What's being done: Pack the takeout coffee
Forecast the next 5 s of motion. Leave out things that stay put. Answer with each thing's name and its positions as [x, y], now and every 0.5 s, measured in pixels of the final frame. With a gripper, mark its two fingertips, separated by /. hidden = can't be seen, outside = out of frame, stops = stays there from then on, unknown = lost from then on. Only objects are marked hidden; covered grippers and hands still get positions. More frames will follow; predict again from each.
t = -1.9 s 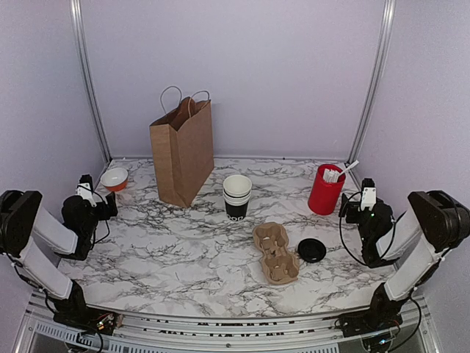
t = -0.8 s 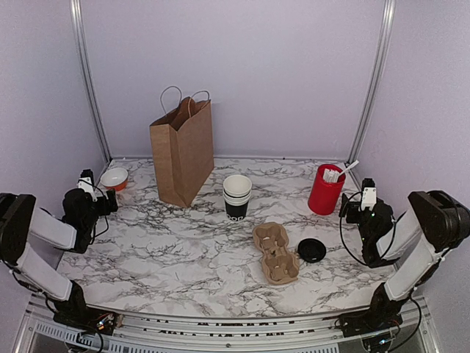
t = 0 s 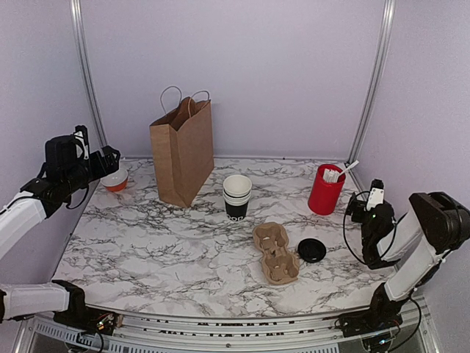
single black paper cup: [237, 194] [237, 194] [237, 194] [237, 194] [237, 194] [237, 194] [237, 194] [237, 194] [234, 192] [232, 188] [231, 178]
robot's left gripper: [95, 164]/[119, 154] [122, 183]/[147, 177] [140, 180]/[167, 176] [161, 173]/[191, 172] [152, 168]/[182, 175] [141, 161]/[172, 170] [136, 158]/[167, 166] [137, 160]/[167, 168] [135, 167]/[166, 176] stops
robot's right gripper: [354, 193]/[379, 199] [349, 178]/[375, 181] [327, 196]/[354, 198] [292, 207]/[323, 203] [267, 180]/[294, 179] [246, 182]/[262, 182] [245, 182]/[254, 182] [246, 183]/[250, 183] [248, 183]/[248, 183] [245, 175]/[245, 175] [247, 160]/[247, 160]

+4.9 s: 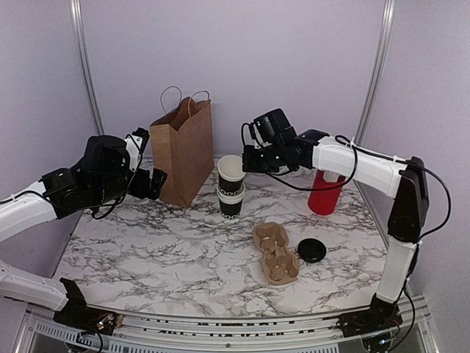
single black paper cup: [231, 175] [229, 204] [227, 233] [226, 245] [225, 251] stops
black plastic lid: [311, 250] [311, 250] [311, 250] [311, 250] [311, 250] [311, 250] [311, 250] [311, 250] [311, 250] [309, 247] [317, 217]
robot's left gripper: [135, 167]/[166, 176] [134, 167]/[165, 176] [135, 167]/[165, 176] [134, 167]/[165, 176] [135, 167]/[165, 176] [136, 168]/[166, 176] [140, 169]/[170, 176] [140, 175]/[169, 183] [137, 176]/[167, 183] [140, 178]/[169, 184] [154, 182]/[180, 184]
robot's right gripper: [246, 164]/[246, 164] [245, 144]/[245, 144] [237, 213]/[237, 213] [233, 236]/[233, 236] [233, 237]/[235, 236] [236, 233]/[248, 230] [279, 218]/[296, 217] [319, 240]/[334, 244] [318, 250]/[327, 255] [319, 250]/[320, 250] [325, 220]/[326, 220]

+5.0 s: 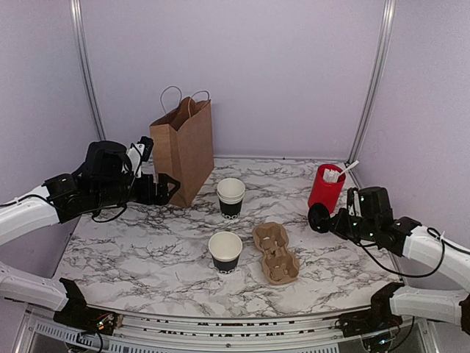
black plastic lid: [319, 218] [265, 199] [222, 185] [207, 185] [201, 186] [193, 178] [185, 164] [194, 158] [201, 161] [205, 169] [204, 168]
robot's left gripper: [152, 182]/[179, 185] [178, 181]/[197, 175] [184, 184]/[198, 178] [188, 188]/[196, 186] [190, 187]/[193, 186] [183, 185]/[186, 185] [174, 160]/[177, 161] [180, 152]/[184, 155] [192, 161]/[195, 164] [197, 167]/[200, 169] [199, 168]/[201, 171]
robot's right gripper: [326, 223]/[327, 223] [278, 197]/[278, 197] [235, 179]/[235, 179] [221, 179]/[221, 179] [214, 180]/[216, 179] [201, 185]/[218, 178] [224, 154]/[240, 157] [226, 151]/[232, 163] [221, 154]/[224, 170] [218, 160]/[219, 175] [216, 165]/[217, 174]

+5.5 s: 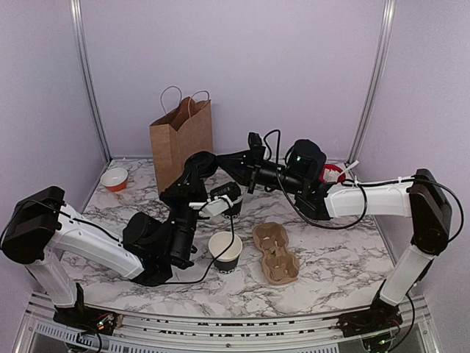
black plastic lid: [201, 165] [194, 167] [194, 169] [202, 177] [213, 200] [221, 223] [223, 231] [223, 236] [224, 239] stops
robot's left gripper: [195, 167]/[199, 172] [186, 161]/[204, 181] [165, 172]/[198, 197] [160, 183]/[196, 209] [152, 173]/[181, 175] [179, 204]/[203, 203] [185, 215]/[208, 213] [186, 220]/[210, 218] [188, 223]/[211, 221] [189, 227]/[213, 225] [190, 230]/[213, 230]
robot's right gripper: [216, 160]/[216, 161] [211, 158]/[210, 159] [211, 161]/[212, 161] [218, 159]/[218, 160] [230, 195]/[230, 196] [237, 217]/[237, 218] [238, 222]/[238, 222] [238, 227]/[238, 228] [238, 231]/[238, 232] [241, 234]/[241, 235] [243, 236]/[243, 238]

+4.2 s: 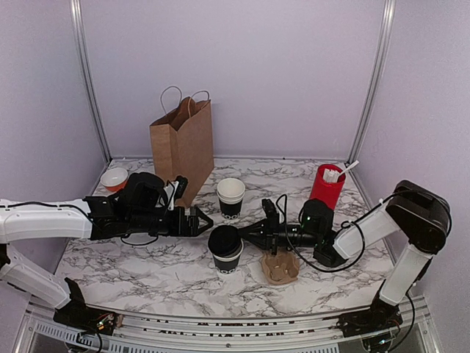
robot's left gripper: [188, 225]/[212, 223] [189, 227]/[213, 226] [191, 233]/[215, 234] [194, 234]/[218, 236] [194, 235]/[220, 238] [196, 236]/[222, 240] stops
robot's right gripper: [239, 232]/[239, 233] [241, 235]/[241, 236] [243, 235]/[244, 237] [243, 233]/[245, 236] [243, 233]/[247, 236] [241, 238]/[246, 240] [247, 240]/[255, 241] [244, 241]/[253, 239] [237, 253]/[247, 250] [239, 265]/[247, 260] [234, 258]/[243, 253]

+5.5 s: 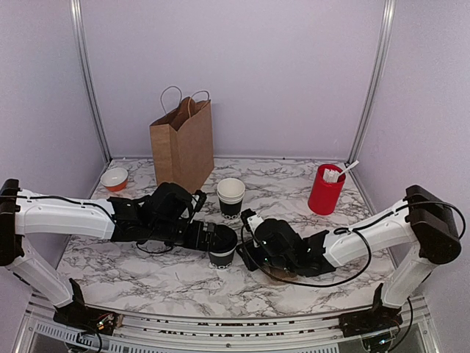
robot's left gripper: [197, 238]/[223, 241] [191, 228]/[218, 229] [177, 228]/[200, 225] [181, 235]/[202, 231] [180, 235]/[201, 231] [182, 236]/[203, 232] [179, 229]/[200, 225] [194, 233]/[213, 232] [200, 236]/[218, 235] stops
robot's right gripper: [237, 249]/[246, 244] [235, 249]/[245, 245] [232, 248]/[242, 244] [228, 238]/[239, 237] [226, 229]/[236, 232] [236, 231]/[244, 235] [236, 233]/[242, 236] [235, 235]/[241, 239] [233, 239]/[238, 242] [237, 235]/[241, 238] [233, 238]/[237, 241]

